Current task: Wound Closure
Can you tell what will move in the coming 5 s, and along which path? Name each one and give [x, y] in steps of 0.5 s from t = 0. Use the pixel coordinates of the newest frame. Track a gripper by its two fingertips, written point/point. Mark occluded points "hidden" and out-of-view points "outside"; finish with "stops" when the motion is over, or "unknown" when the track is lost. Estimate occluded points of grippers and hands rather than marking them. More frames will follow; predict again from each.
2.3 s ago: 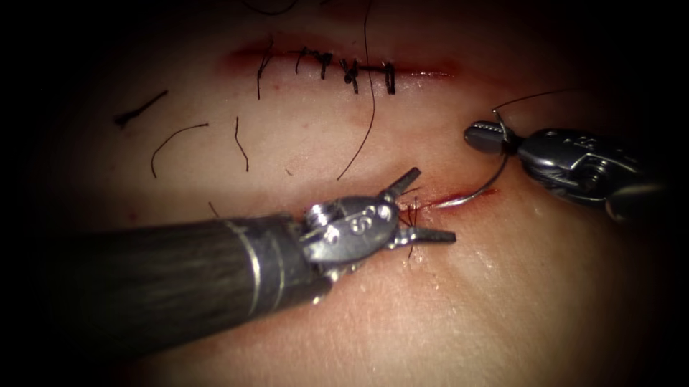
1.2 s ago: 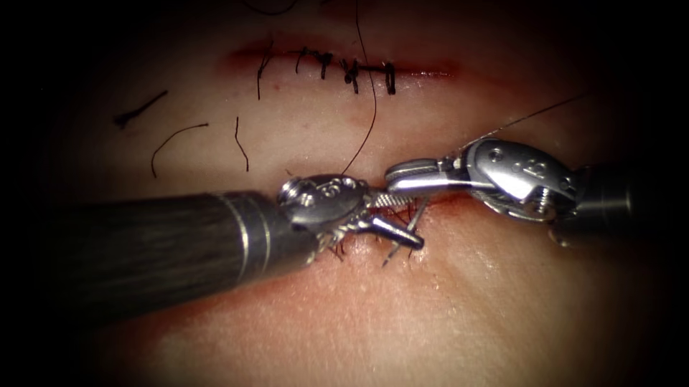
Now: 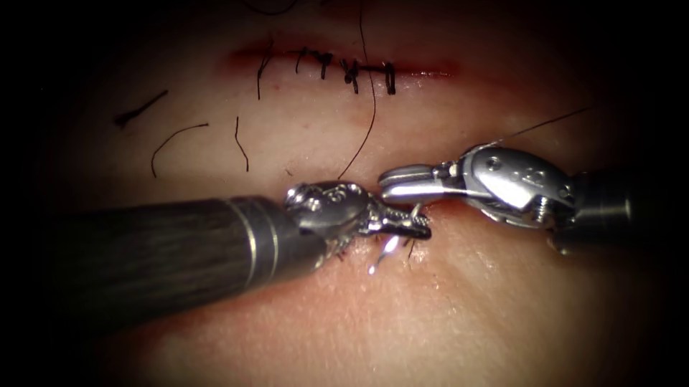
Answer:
curved suture needle: [412, 207] [396, 197] [396, 193] [395, 192] [399, 188] [407, 190] [472, 190] [508, 173] [460, 159] stops
long black suture thread: [438, 68] [441, 75] [439, 70] [438, 68] [439, 67] [441, 68] [441, 62] [436, 56] [420, 59] [380, 120] [339, 180]
left gripper: [427, 223]/[430, 233] [416, 205]/[418, 211] [417, 197]/[419, 202] [416, 196]/[418, 201] [417, 189]/[420, 198] [402, 166]/[427, 211] [393, 161]/[421, 234] [456, 217]/[478, 289] [474, 232]/[490, 279] [474, 236]/[488, 278] [475, 239]/[485, 277]
right gripper: [380, 176]/[381, 192] [392, 140]/[390, 193] [417, 129]/[396, 180] [417, 129]/[389, 176] [412, 136]/[400, 156] [413, 141]/[405, 157] [459, 154]/[456, 172] [483, 149]/[483, 166] [438, 135]/[438, 152] stops

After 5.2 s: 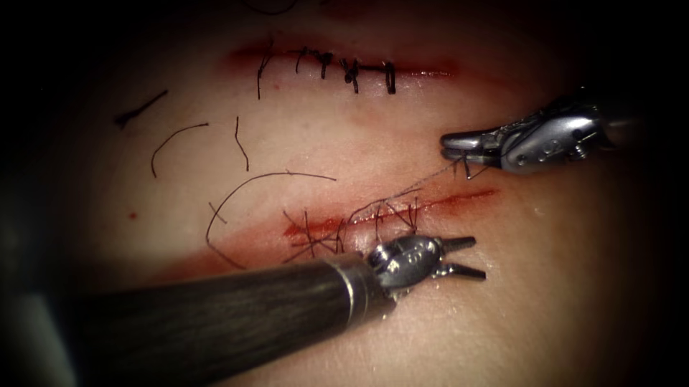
curved suture needle: [461, 164] [460, 176] [460, 187] [462, 200] [464, 212] [467, 199] [470, 182] [470, 173] [469, 166] [466, 164] [463, 162]
long black suture thread: [323, 204] [326, 210] [329, 215] [333, 218] [338, 220] [371, 198] [393, 173] [392, 162] [389, 152] [382, 140] [378, 134]
short black thread scrap: hidden hidden hidden hidden hidden [521, 151] [524, 140] [522, 125] [519, 105] [510, 104] [504, 104]
left gripper: [475, 241]/[484, 276] [474, 240]/[482, 273] [472, 240]/[480, 270] [472, 240]/[479, 269] [471, 240]/[478, 269] [471, 241]/[479, 269] [468, 235]/[475, 263] [464, 233]/[472, 259] stops
right gripper: [441, 140]/[441, 155] [440, 153]/[441, 167] [439, 167]/[441, 180] [441, 179]/[442, 192] [443, 192]/[444, 204] [443, 183]/[446, 197] [445, 169]/[447, 183] [444, 162]/[445, 177] [440, 158]/[442, 173] [432, 157]/[435, 172] [428, 154]/[431, 169]

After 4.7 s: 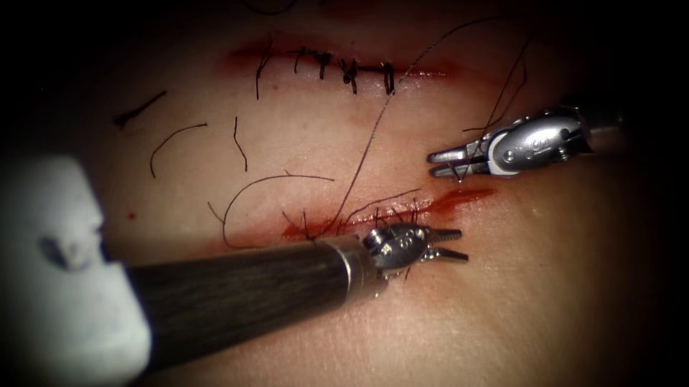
curved suture needle: [464, 164] [463, 161] [459, 158] [455, 159] [453, 158] [450, 158] [452, 162] [460, 173] [462, 191] [463, 205] [460, 197]
long black suture thread: [378, 135] [378, 133] [372, 124] [362, 117] [355, 116] [348, 116] [346, 116] [351, 118] [381, 144] [398, 159] [401, 160]
short black thread scrap: [505, 110] [503, 100] [490, 73] [473, 39] [460, 29] [449, 26] [444, 26] [463, 19] [493, 55] [513, 74] [509, 75]
right gripper: [428, 158]/[431, 173] [428, 151]/[431, 167] [425, 141]/[428, 156] [422, 138]/[426, 153] [420, 133]/[422, 147] [418, 127]/[419, 141] [421, 129]/[420, 142] [434, 138]/[432, 148] [443, 158]/[442, 169] [449, 170]/[448, 195] [480, 170]/[481, 201]

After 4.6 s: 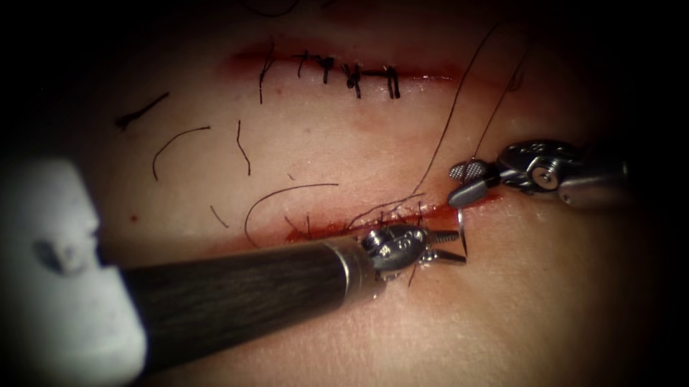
curved suture needle: [463, 207] [460, 195] [459, 195] [458, 198] [462, 200] [455, 195] [460, 218] [478, 238] [474, 219] [469, 230] [471, 232]
long black suture thread: [401, 161] [402, 160] [403, 166] [409, 154] [419, 141] [394, 150] [394, 184] [417, 224] [420, 223] [415, 229] [415, 231]
short black thread scrap: [517, 77] [507, 74] [505, 70] [503, 75] [480, 81] [470, 79] [472, 109] [476, 155] [465, 147] stops
left gripper: [459, 234]/[465, 259] [459, 238]/[465, 268] [467, 223]/[473, 285] [467, 195]/[468, 246] [487, 205]/[483, 239] [479, 219]/[478, 233] [485, 250]/[485, 262] [505, 275]/[504, 288] [501, 257]/[500, 270] [495, 268]/[494, 281] [497, 271]/[496, 284]
right gripper: [450, 172]/[449, 201] [488, 170]/[489, 201] [522, 178]/[525, 210] [514, 192]/[516, 223] [510, 196]/[511, 228] [508, 198]/[510, 231] [509, 200]/[513, 233] [509, 203]/[514, 236] [511, 178]/[514, 209] [498, 113]/[496, 140] [465, 114]/[463, 126]

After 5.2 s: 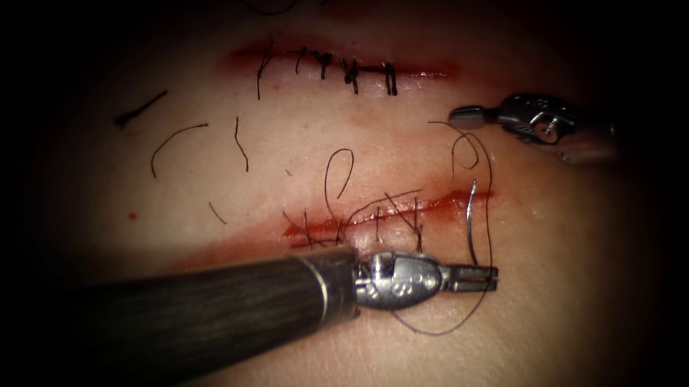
short black thread scrap: [462, 142] [472, 154] [479, 163] [480, 164] [486, 163] [517, 161] [523, 159] stops
right gripper: [451, 114]/[450, 120] [479, 105]/[476, 131] [553, 100]/[549, 128] [524, 118]/[518, 146] [484, 138]/[477, 167] [516, 144]/[509, 174] outside [613, 191]/[609, 223] [524, 206]/[521, 244] [493, 198]/[490, 228] [474, 221]/[476, 239]

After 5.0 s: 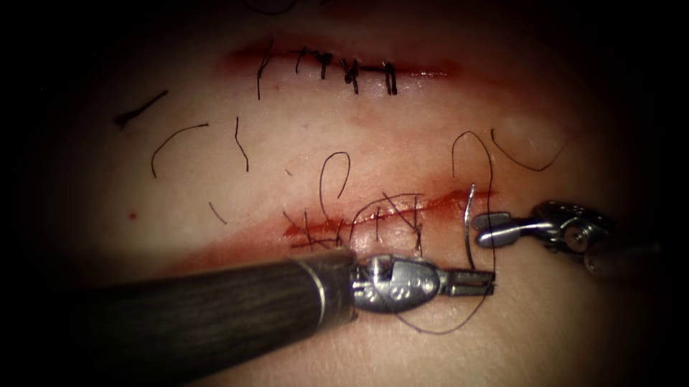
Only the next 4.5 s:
curved suture needle: [468, 239] [464, 239] [462, 239] [463, 239] [463, 242] [483, 246] [494, 257] [506, 246] [497, 204] [492, 183]
long black suture thread: [415, 233] [414, 233] [414, 234] [414, 234] [415, 236] [443, 243] [460, 249] [454, 228] [397, 145] [378, 120]
left gripper: [494, 276]/[493, 290] [492, 278]/[491, 291] [492, 279]/[491, 292] [493, 279]/[492, 293] [493, 284]/[491, 299] [498, 287]/[495, 317] [506, 286]/[502, 327] [485, 263]/[483, 283] [473, 224]/[474, 233] [454, 209]/[455, 216]
right gripper: [474, 221]/[476, 239] [465, 220]/[467, 237] [455, 220]/[459, 236] [445, 223]/[453, 238] [442, 224]/[449, 235] [465, 221]/[469, 227] [480, 226]/[484, 232] [491, 211]/[496, 217] [486, 166]/[489, 173] [483, 141]/[487, 149]

